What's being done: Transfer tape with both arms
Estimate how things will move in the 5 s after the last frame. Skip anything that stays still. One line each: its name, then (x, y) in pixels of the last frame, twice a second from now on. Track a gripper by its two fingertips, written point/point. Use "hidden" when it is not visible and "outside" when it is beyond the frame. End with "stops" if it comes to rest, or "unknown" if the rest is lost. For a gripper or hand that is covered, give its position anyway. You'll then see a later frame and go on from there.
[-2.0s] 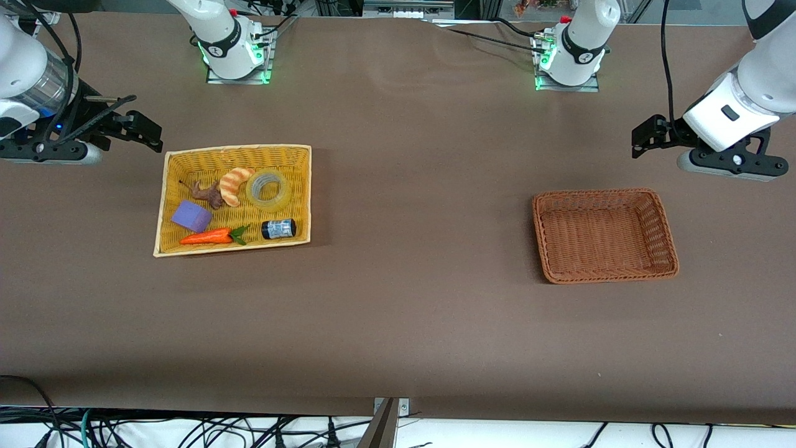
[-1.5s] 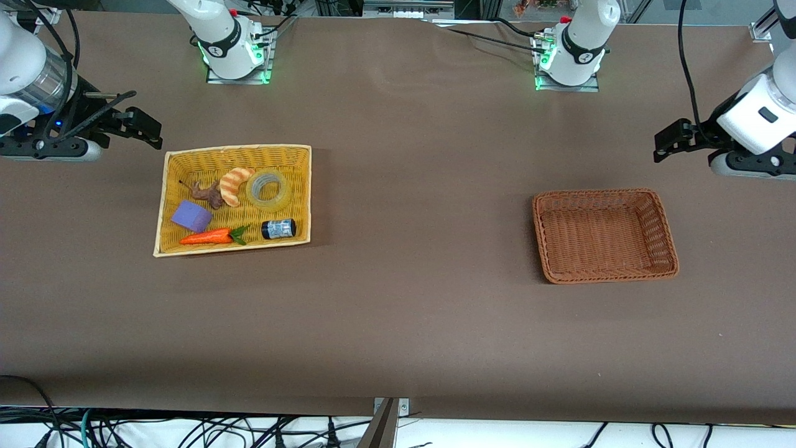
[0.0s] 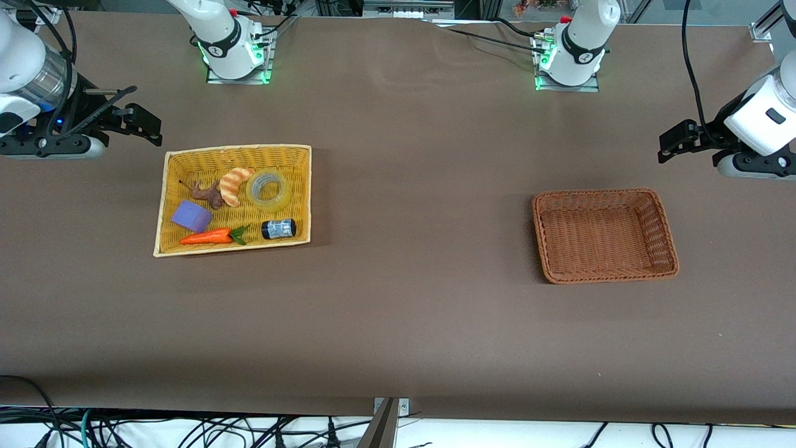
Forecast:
yellow tape roll: (267, 189) (267, 189) (267, 189) (267, 189) (267, 189) (267, 189) (267, 189) (267, 189) (268, 189) (276, 190) (321, 195)
robot's right gripper: (111, 143)/(159, 142) (108, 144)/(157, 143) (111, 146)/(159, 145) (159, 169)/(200, 168) (210, 184)/(245, 185) (230, 200)/(261, 201) (232, 192)/(263, 192) (238, 188)/(260, 188) (245, 191)/(252, 191) (234, 191)/(242, 191) (318, 191)/(326, 192)

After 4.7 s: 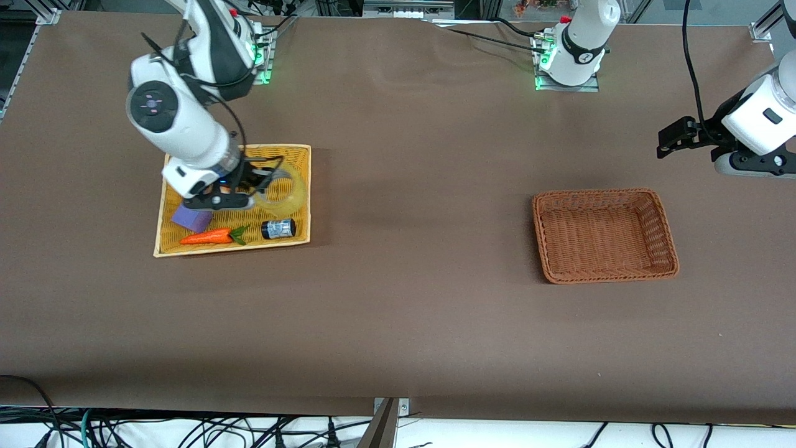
yellow tape roll: (280, 190) (347, 197) (413, 204) (433, 209) (433, 209) (433, 209) (433, 209) (433, 209) (452, 210) (514, 213) (567, 216)
robot's left gripper: (661, 152)/(711, 156) (661, 152)/(711, 156) (665, 153)/(714, 155) (667, 153)/(717, 156) (658, 150)/(707, 153) (570, 167)/(610, 178) (465, 195)/(500, 201) (443, 207)/(474, 212) (443, 210)/(460, 213) (475, 210)/(483, 211) (602, 220)/(611, 221)
robot's right gripper: (253, 190)/(261, 190) (356, 194)/(363, 195) (405, 203)/(412, 206) (410, 201)/(423, 205) (385, 207)/(417, 219) (264, 196)/(306, 205) (116, 159)/(165, 164) stops

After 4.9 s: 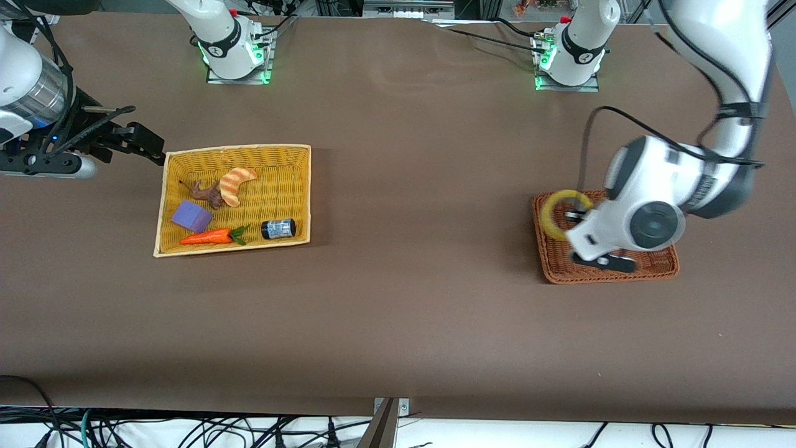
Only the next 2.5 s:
yellow tape roll: (566, 215) (576, 220) (587, 225) (593, 228) stops
robot's left gripper: (582, 216)/(591, 218) (612, 232)/(620, 234) (618, 225)/(653, 233) (686, 164)/(741, 172) (664, 173)/(716, 176) (660, 158)/(712, 160)

